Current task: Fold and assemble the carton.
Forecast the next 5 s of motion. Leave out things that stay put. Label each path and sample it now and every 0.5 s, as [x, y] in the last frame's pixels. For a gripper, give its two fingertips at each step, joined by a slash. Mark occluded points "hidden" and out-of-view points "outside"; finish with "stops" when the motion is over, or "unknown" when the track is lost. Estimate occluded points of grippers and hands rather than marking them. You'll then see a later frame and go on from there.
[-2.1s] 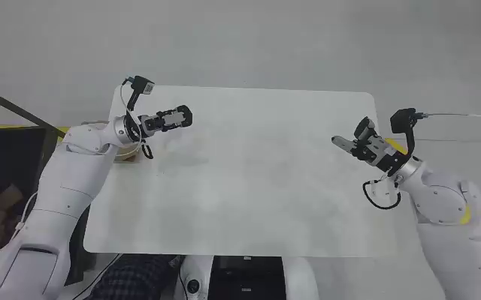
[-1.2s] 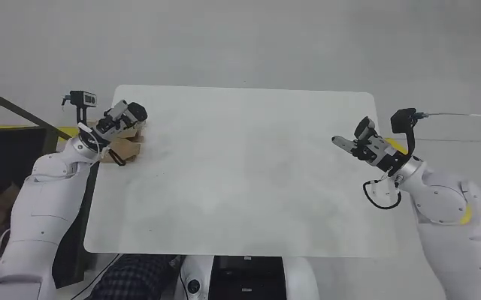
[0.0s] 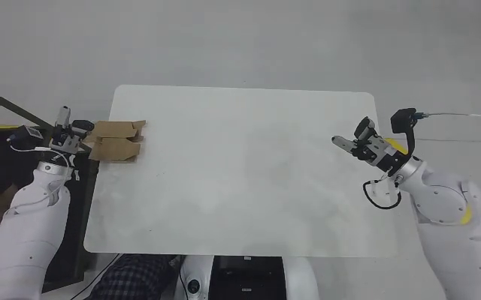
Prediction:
brown cardboard carton: [113, 140] [113, 140] [113, 140] [113, 140] [111, 135] [102, 109] [140, 117] [190, 132] [220, 153] [226, 168] [226, 169]
robot's left gripper: [86, 121]/[65, 107] [78, 152]/[57, 132] [90, 161]/[73, 138] [96, 148]/[80, 125] [88, 132]/[87, 130] [77, 100]/[77, 100] [126, 74]/[126, 74] [190, 95]/[189, 95] [226, 123]/[226, 123] [240, 139]/[240, 138] [240, 138]/[240, 138]

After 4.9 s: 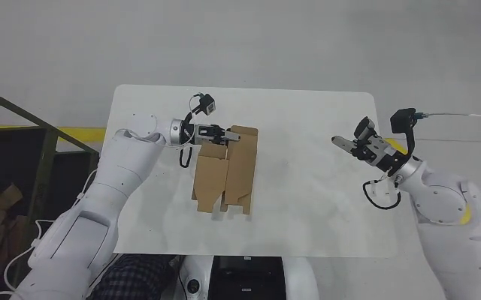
brown cardboard carton: [226, 169] [226, 169] [226, 169] [226, 169] [227, 172] [227, 176] [228, 181] [230, 184] [232, 184] [233, 184] [239, 169]
robot's left gripper: [240, 138]/[240, 138] [240, 138]/[240, 138] [240, 138]/[240, 138] [240, 138]/[240, 138] [240, 138]/[240, 138] [240, 138]/[240, 138] [244, 148]/[244, 148] [250, 153]/[250, 153] [253, 152]/[253, 152] [253, 152]/[253, 152] [247, 144]/[248, 135]
robot's right gripper: [332, 141]/[355, 123] [332, 141]/[355, 123] [332, 141]/[355, 123] [324, 149]/[338, 130] [305, 148]/[303, 138] [301, 145]/[295, 138] [291, 150]/[283, 146] [274, 153]/[269, 150] [264, 158]/[261, 157] [260, 159]/[260, 159] [264, 151]/[264, 152]

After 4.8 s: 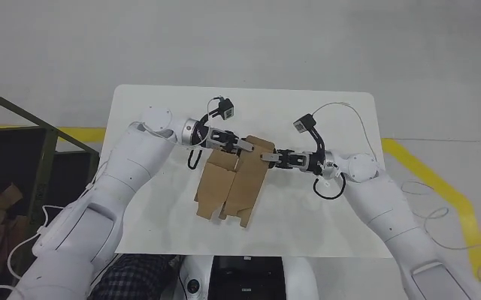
brown cardboard carton: [234, 181] [246, 151] [253, 136] [253, 136] [259, 130] [259, 131] [260, 132] [257, 131] [255, 129] [249, 129] [234, 137]
robot's left gripper: [253, 151]/[254, 149] [230, 131]/[222, 116] [208, 138]/[202, 127] [206, 138]/[200, 127] [204, 130]/[198, 119] [215, 131]/[204, 114] [222, 132]/[209, 111] [226, 130]/[214, 110] [228, 123]/[225, 117] [223, 119]/[223, 119] [214, 126]/[214, 126]
robot's right gripper: [261, 156]/[261, 156] [276, 135]/[276, 135] [288, 128]/[288, 128] [288, 128]/[288, 128] [290, 130]/[290, 131] [292, 134]/[292, 135] [291, 135]/[291, 135] [287, 135]/[287, 135] [287, 133]/[287, 134] [283, 133]/[283, 133] [321, 123]/[304, 135]

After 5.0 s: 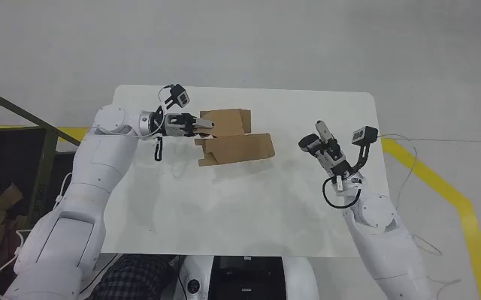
brown cardboard carton: [234, 137] [245, 160] [249, 171] [250, 174] [253, 175] [258, 172] [262, 169] [260, 169] [261, 163] [268, 149] [274, 137]
robot's left gripper: [214, 126]/[214, 126] [232, 149]/[232, 148] [236, 158]/[236, 158] [237, 161]/[237, 160] [239, 160]/[239, 160] [240, 160]/[240, 160] [242, 160]/[242, 160] [241, 158]/[241, 158] [232, 150]/[229, 138] [219, 153]/[207, 133] [235, 178]/[233, 164]
robot's right gripper: [321, 123]/[304, 135] [312, 128]/[285, 148] [305, 136]/[276, 161] [303, 146]/[270, 169] [296, 147]/[263, 168] [285, 146]/[258, 164] [267, 152]/[259, 158] [259, 158]/[259, 158] [264, 150]/[264, 150] [276, 133]/[275, 133] [278, 123]/[278, 124]

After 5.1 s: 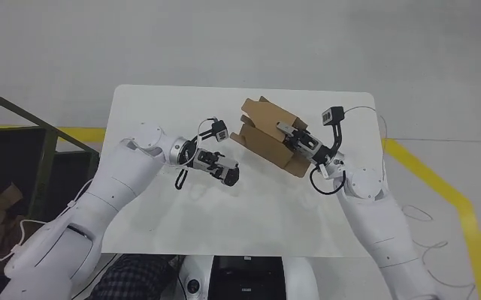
brown cardboard carton: [273, 136] [268, 139] [259, 142] [256, 142] [267, 140] [270, 140] [273, 140] [273, 145] [272, 154] [271, 159] [268, 161]
robot's left gripper: [237, 179]/[236, 165] [247, 170]/[248, 169] [250, 164]/[250, 164] [251, 163]/[251, 163] [248, 165]/[248, 165] [248, 158]/[248, 158] [245, 158]/[245, 158] [227, 151]/[227, 151] [224, 153]/[224, 153] [239, 158]/[239, 158] [244, 156]/[244, 156]
robot's right gripper: [277, 123]/[277, 123] [273, 126]/[273, 126] [262, 136]/[262, 136] [254, 144]/[254, 144] [270, 132]/[270, 132] [260, 146]/[260, 146] [268, 139]/[268, 139] [277, 150]/[277, 150] [277, 153]/[277, 153] [274, 154]/[273, 154] [268, 158]/[268, 158]

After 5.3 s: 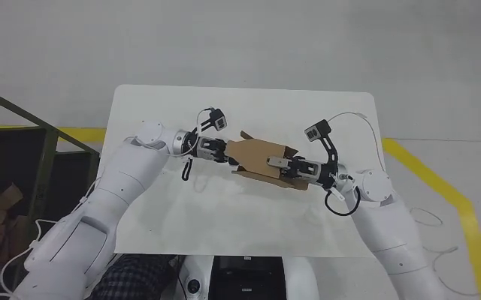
brown cardboard carton: [267, 161] [265, 161] [263, 161] [266, 157] [270, 152] [277, 147] [278, 144] [274, 140] [264, 143] [262, 148] [259, 149]
robot's right gripper: [267, 160]/[267, 160] [267, 156]/[267, 156] [262, 159]/[262, 159] [261, 158]/[261, 158] [271, 150]/[271, 150] [280, 139]/[280, 139] [281, 137]/[281, 137] [278, 134]/[277, 134] [266, 146]/[266, 146] [257, 156]/[257, 157] [251, 160]/[250, 160]

